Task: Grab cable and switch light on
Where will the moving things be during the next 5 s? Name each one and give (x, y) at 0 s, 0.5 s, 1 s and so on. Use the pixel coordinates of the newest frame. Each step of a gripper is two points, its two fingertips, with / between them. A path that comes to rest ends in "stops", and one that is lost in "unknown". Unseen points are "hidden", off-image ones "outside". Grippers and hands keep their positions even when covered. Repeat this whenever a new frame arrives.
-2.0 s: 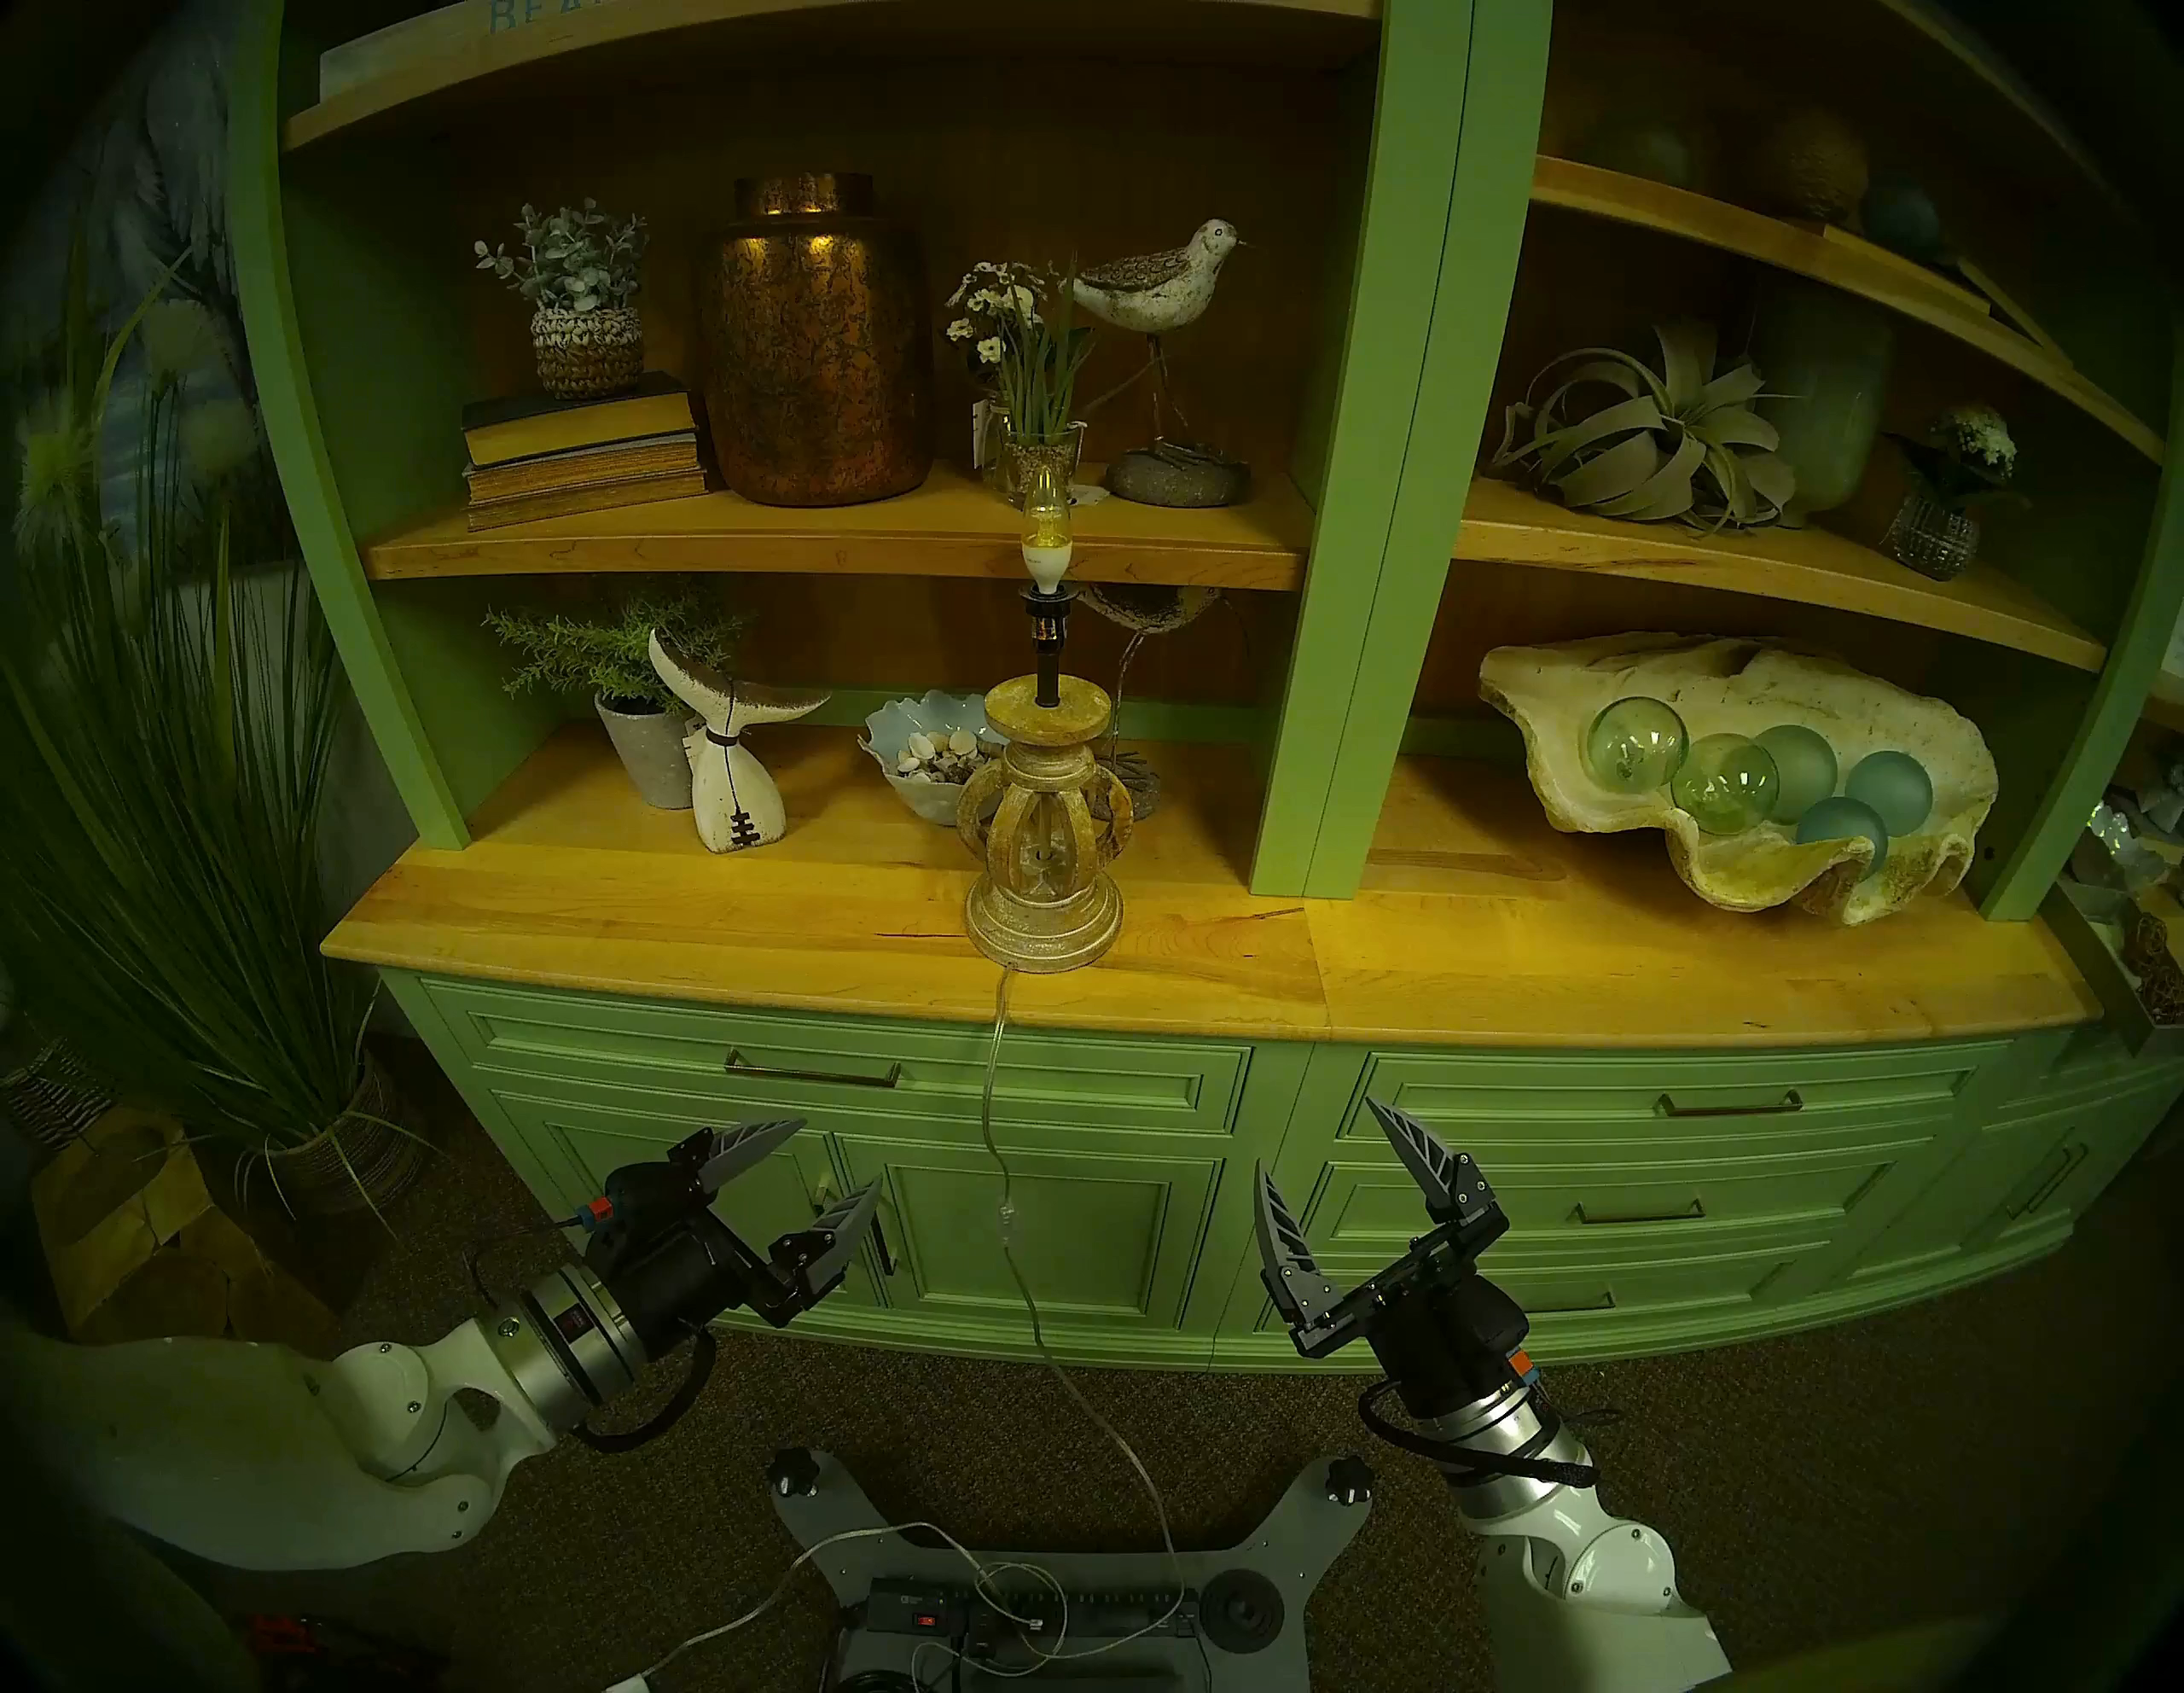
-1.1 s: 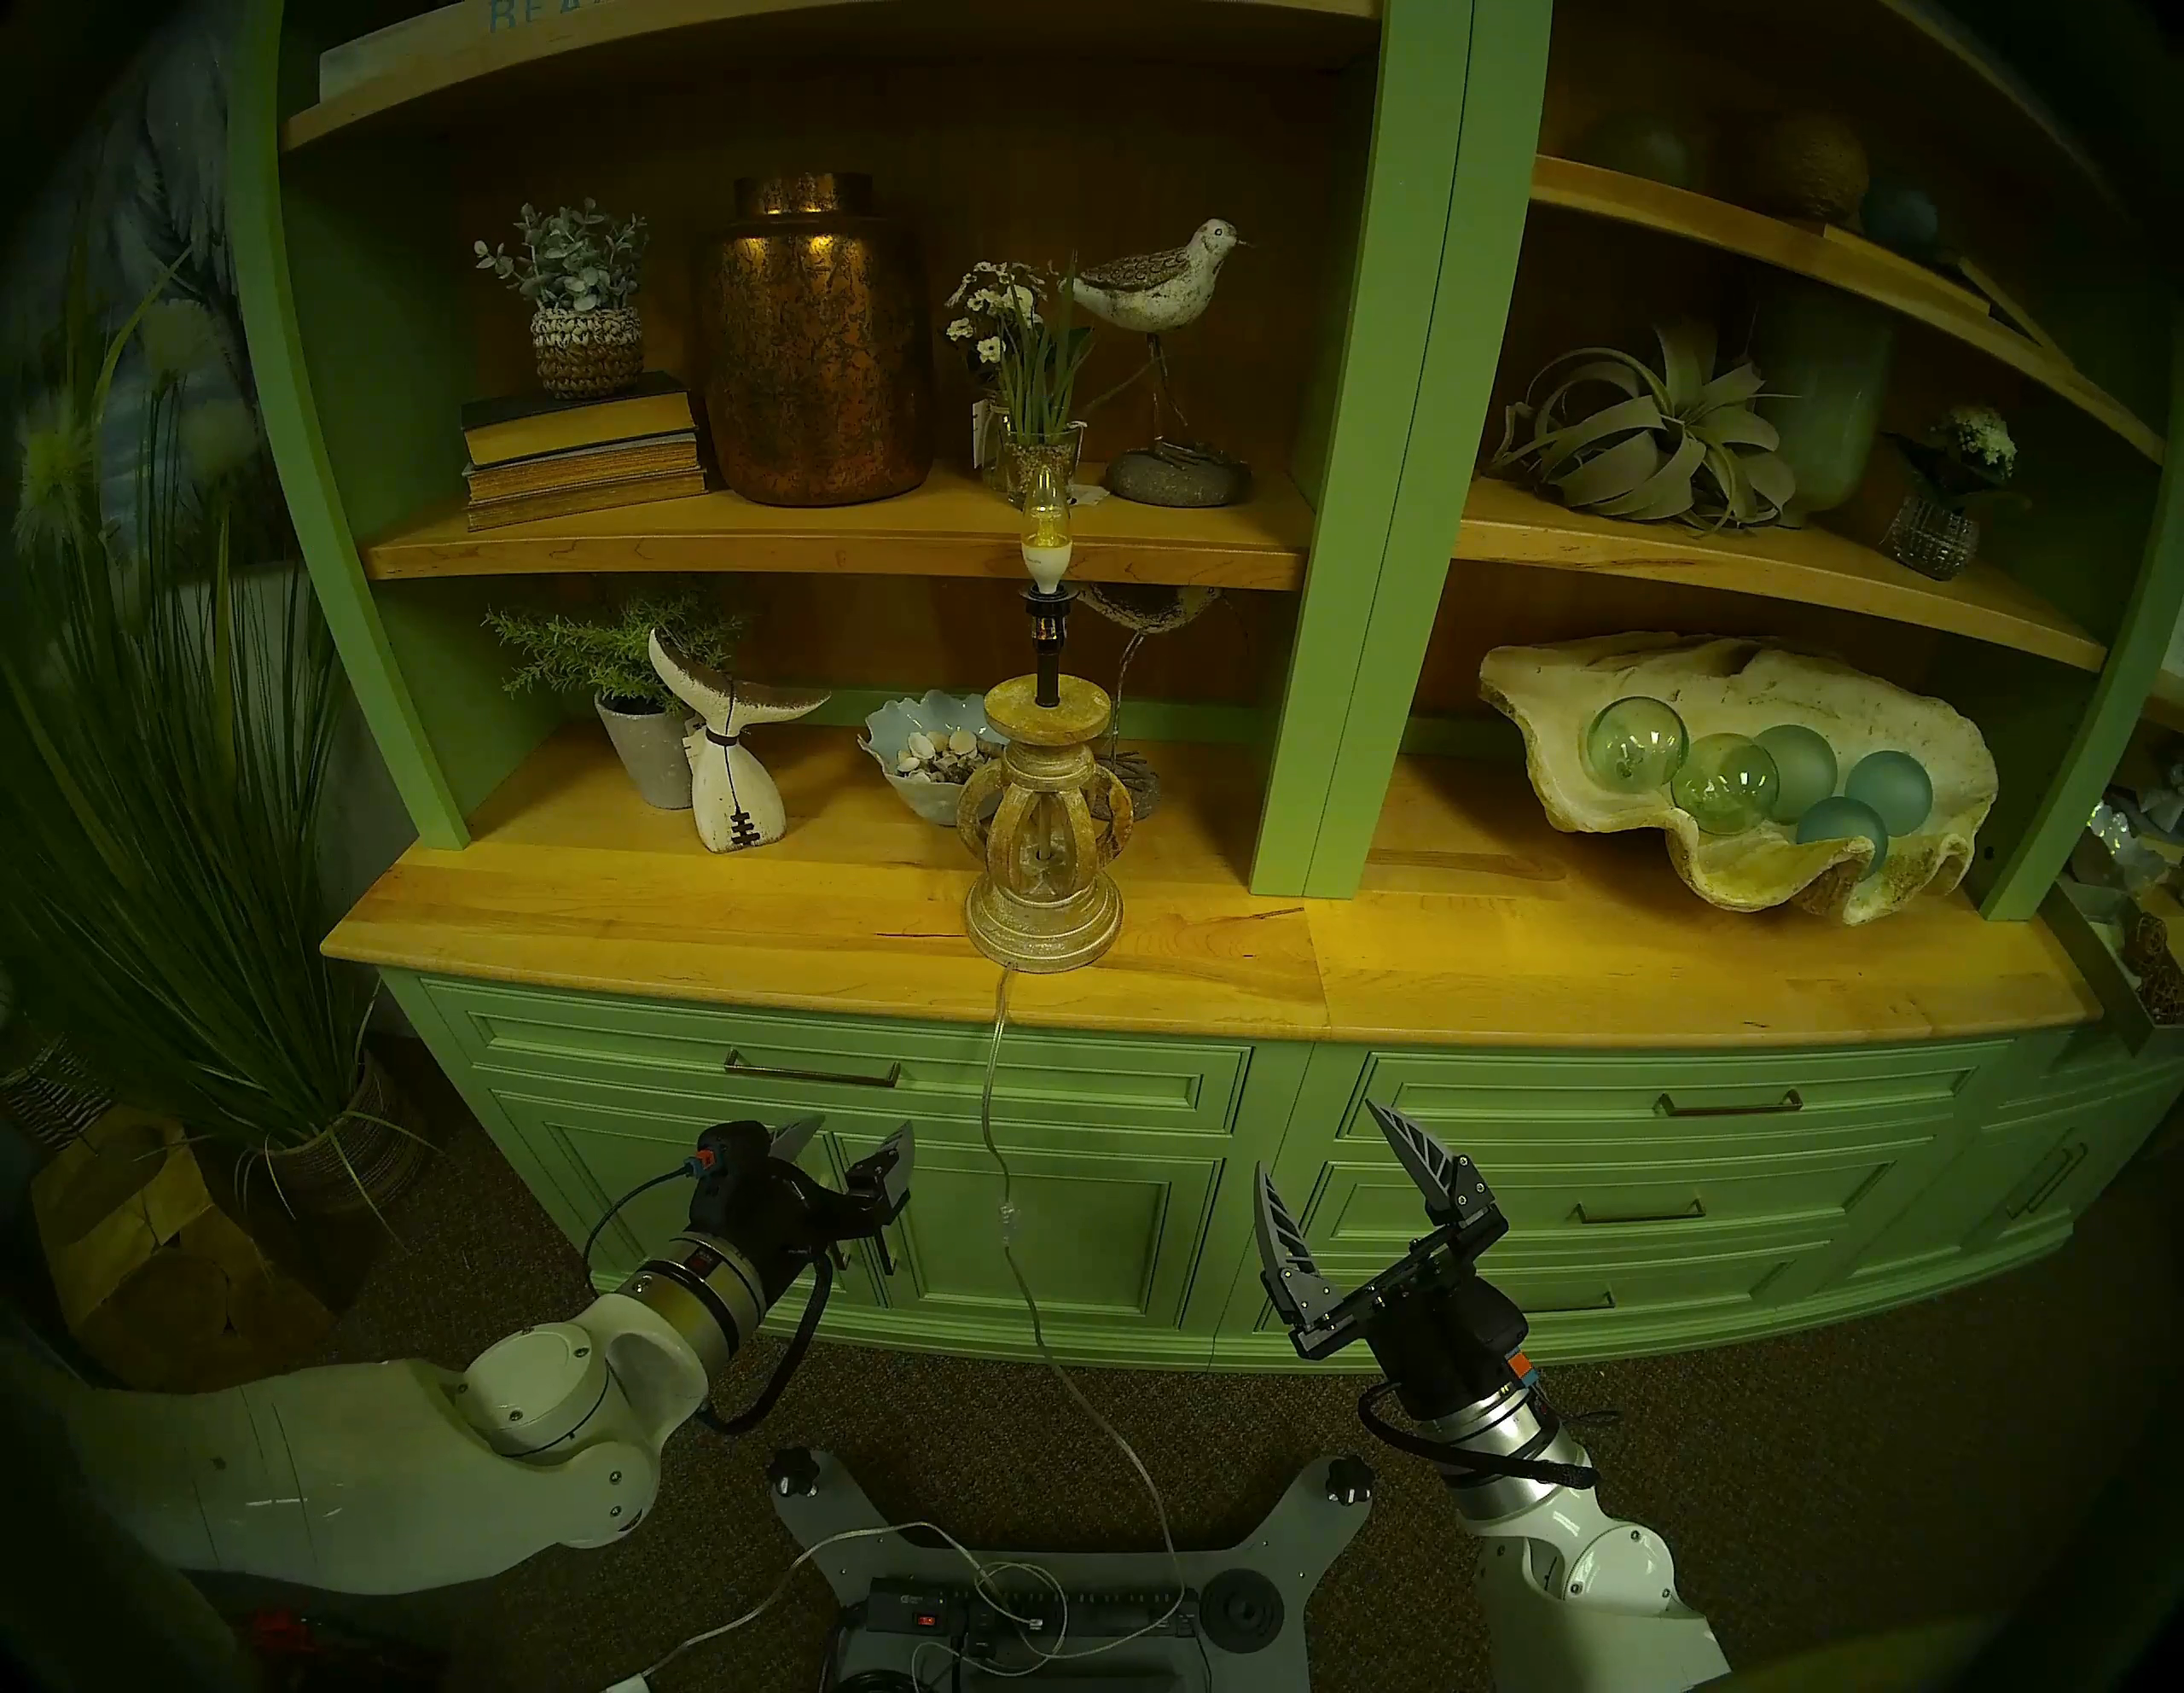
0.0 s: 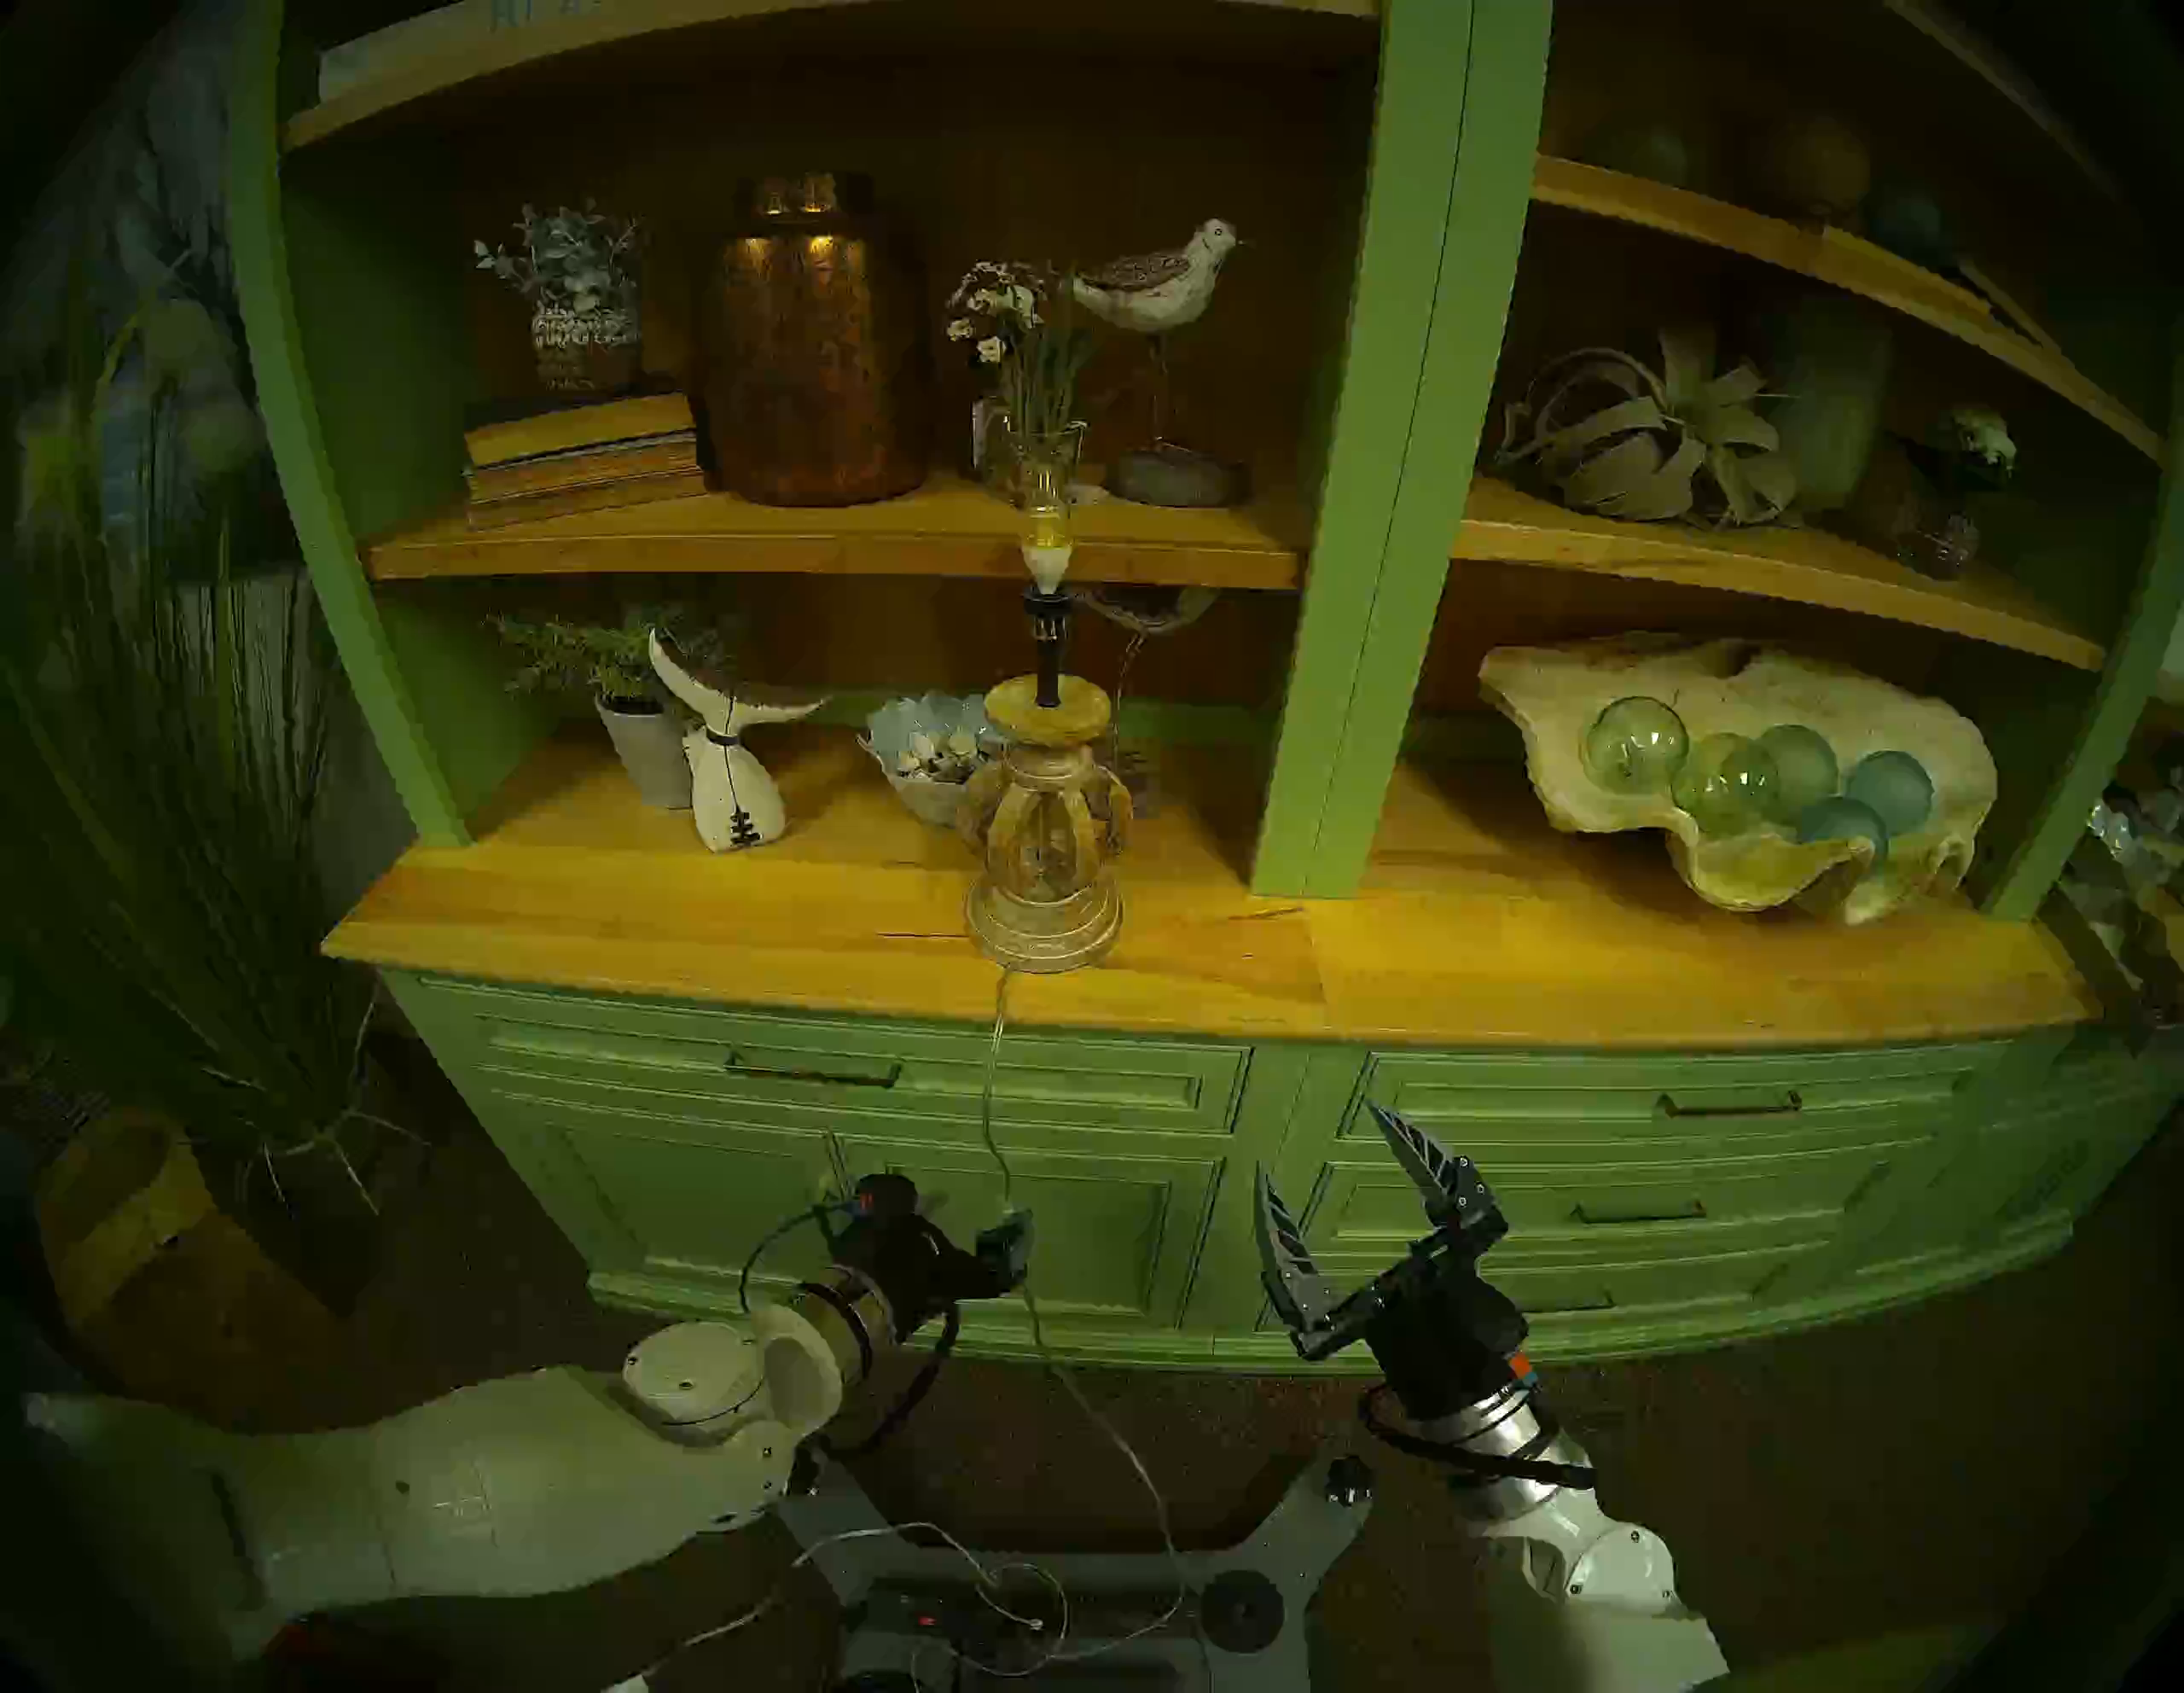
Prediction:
lamp cable with inline switch: (1031, 1304) (1031, 1304) (1031, 1304) (1031, 1304) (1031, 1304) (1031, 1304) (1034, 1302) (1049, 1294) (1065, 1285) stops
robot's left gripper: (919, 1216)/(1000, 1230) (948, 1209)/(1028, 1222) (964, 1198)/(1045, 1213) (943, 1198)/(1023, 1215) (949, 1191)/(1028, 1209) (955, 1181)/(1033, 1199) (982, 1181)/(1007, 1186) (1006, 1164)/(1009, 1165) (980, 1134)/(983, 1135) (940, 1130)/(942, 1131) (953, 1111)/(955, 1112)

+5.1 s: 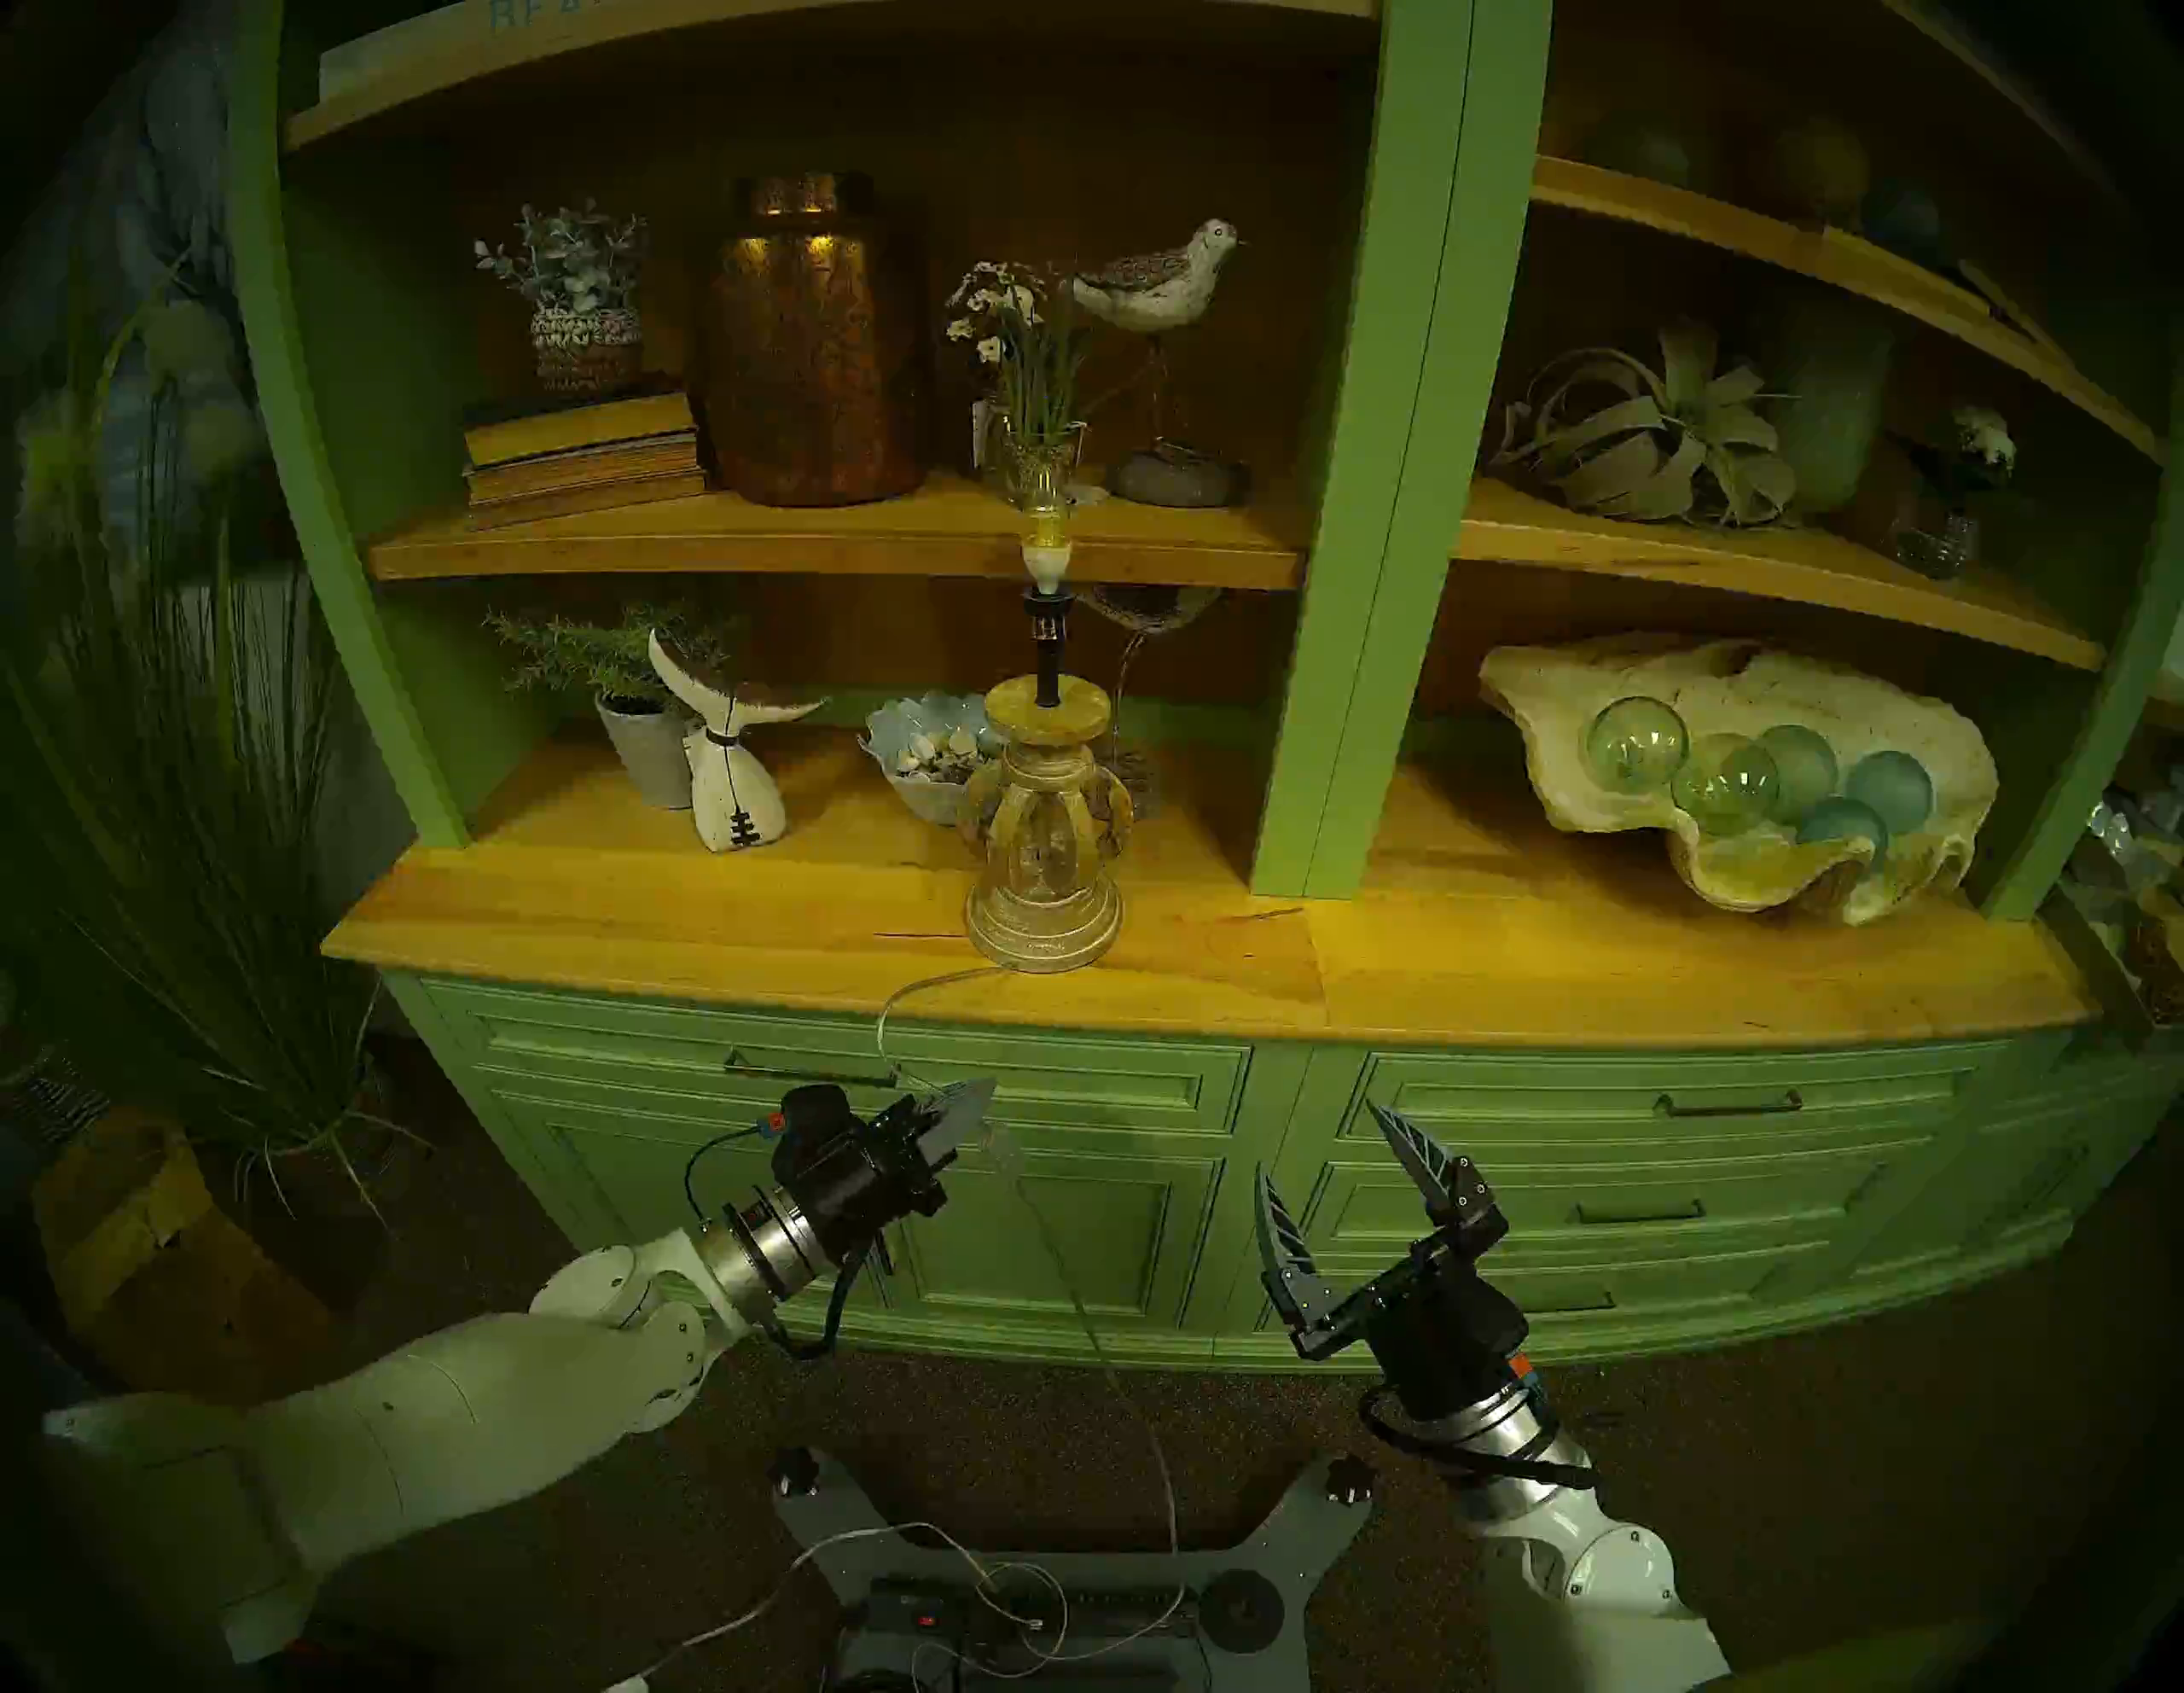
robot's left gripper: (949, 1106)/(951, 1107) (928, 1082)/(930, 1083) (937, 1066)/(939, 1068) (941, 1073)/(941, 1076) (960, 1055)/(961, 1058) (934, 1029)/(934, 1032) (960, 1052)/(961, 1056) (981, 1028)/(982, 1031) (964, 1040)/(965, 1044) (966, 1050)/(967, 1054) (966, 1058)/(966, 1062)

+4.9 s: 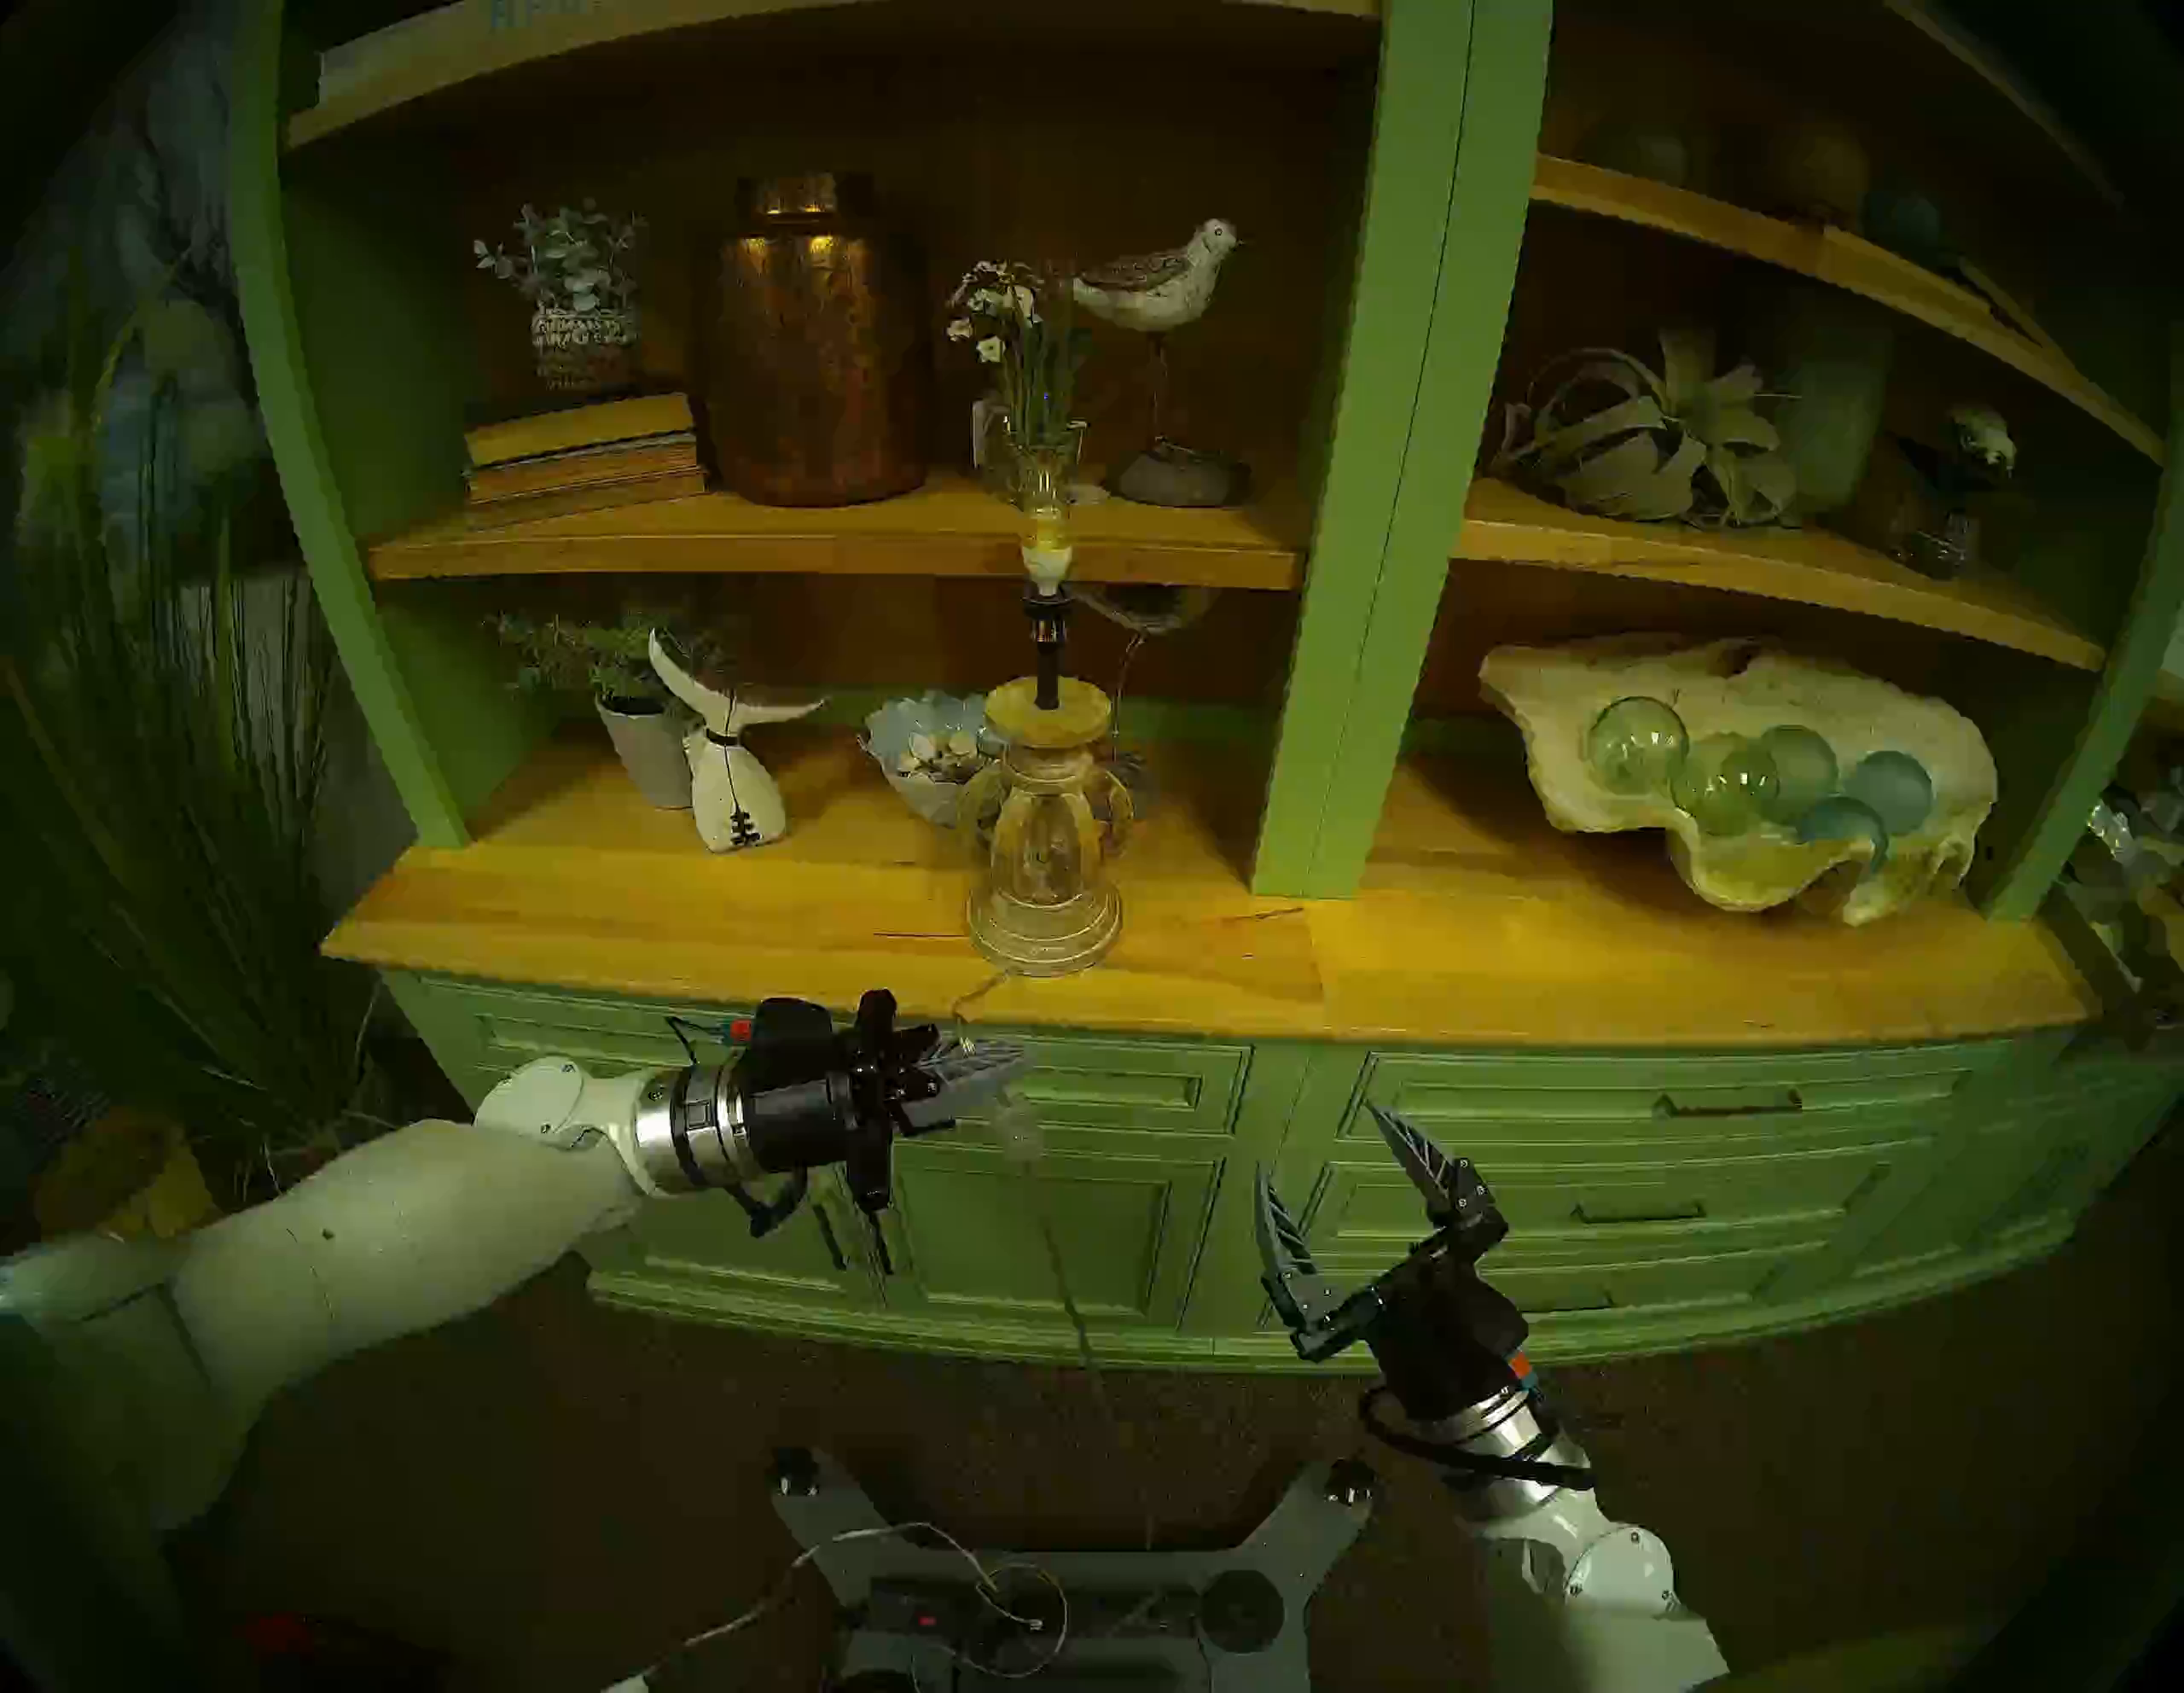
robot's right gripper: (1399, 1166)/(1299, 1228) (1399, 1166)/(1299, 1229) (1398, 1166)/(1298, 1229) (1275, 1142)/(1189, 1235) (1211, 1125)/(1143, 1232) (1116, 1114)/(1058, 1220) (1157, 1077)/(1112, 1173) (1144, 1114)/(1118, 1210) (1106, 1127)/(1082, 1222) (1063, 1120)/(1037, 1215) (1063, 1137)/(1054, 1170)

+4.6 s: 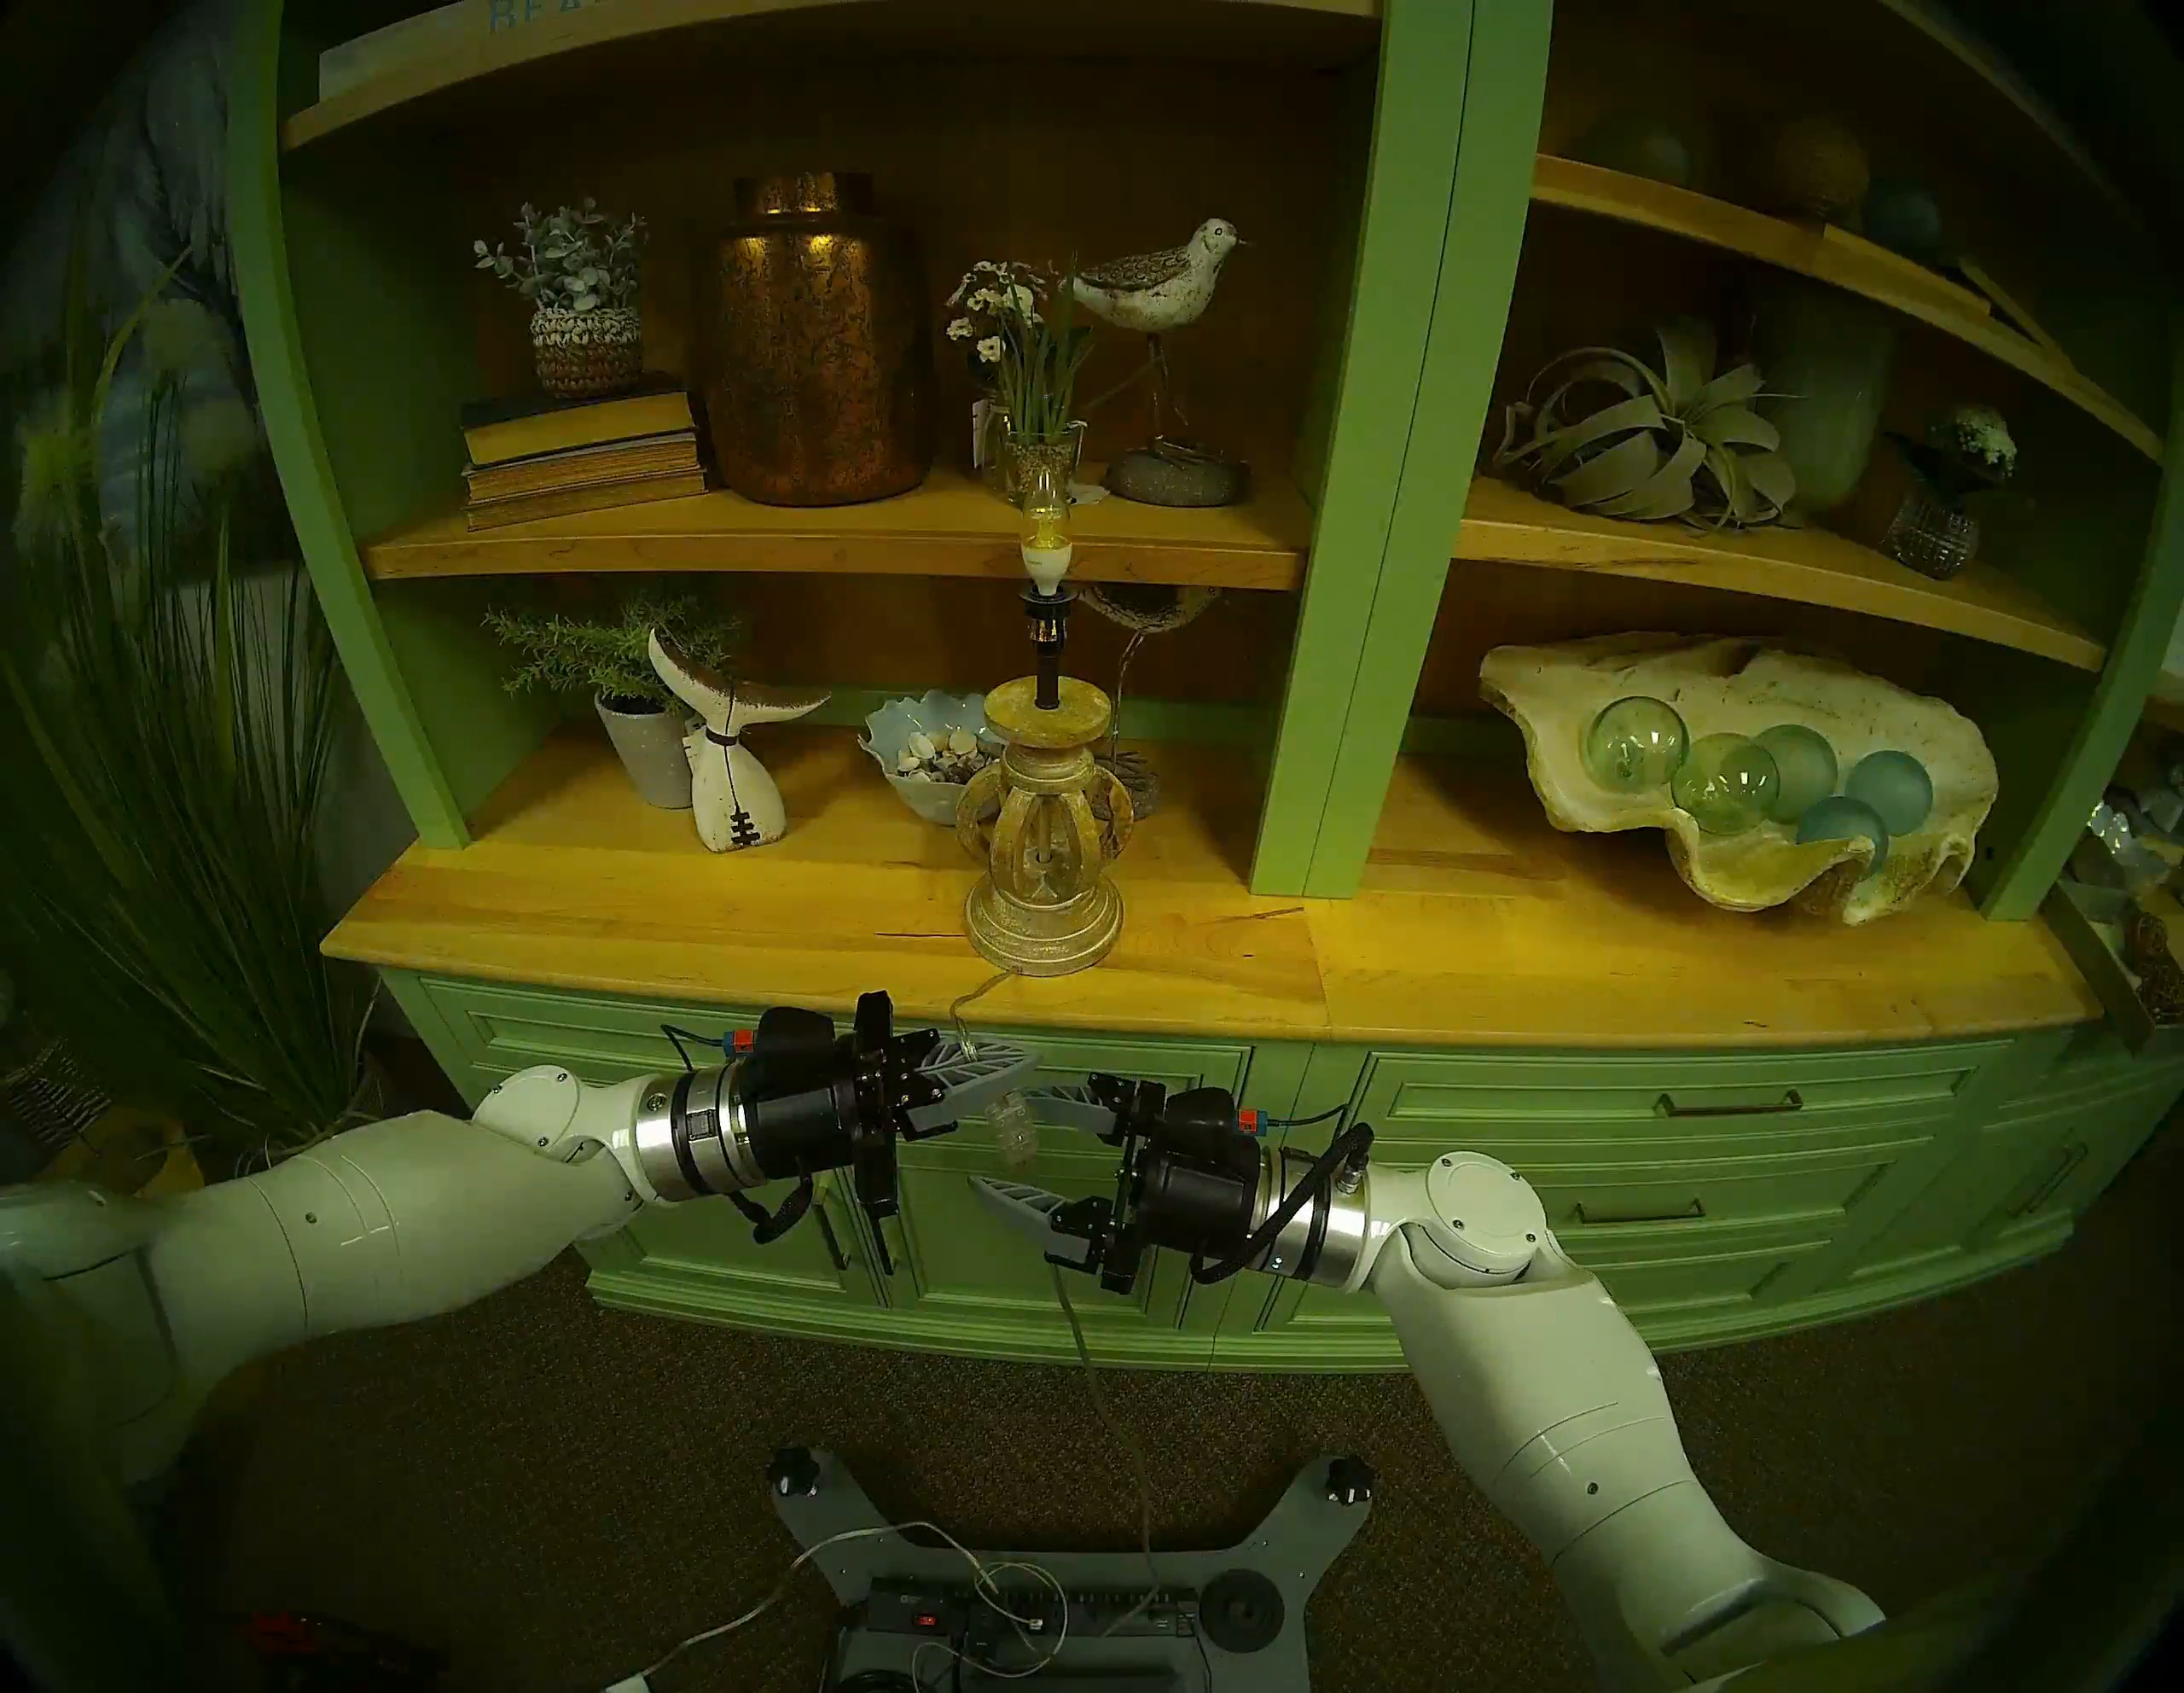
robot's left gripper: (969, 1063)/(970, 1067) (971, 1065)/(972, 1069) (970, 1064)/(971, 1068) (971, 1064)/(971, 1068) (972, 1068)/(973, 1072) (974, 1067)/(974, 1072) (972, 1065)/(973, 1069) (973, 1069)/(974, 1073) (975, 1076)/(975, 1081) (968, 1043)/(980, 1152) (859, 1117)/(875, 1219)
robot's right gripper: (1061, 1117)/(1036, 1212) (1063, 1140)/(1056, 1167) (1070, 1124)/(1055, 1187) (1059, 1138)/(1044, 1204) (1053, 1150)/(1042, 1204) (1056, 1163)/(1054, 1176) (1138, 1111)/(1115, 1210) (1219, 1160)/(1184, 1268) (1312, 1159)/(1237, 1245) (1453, 1179)/(1350, 1240) (1472, 1162)/(1355, 1228)

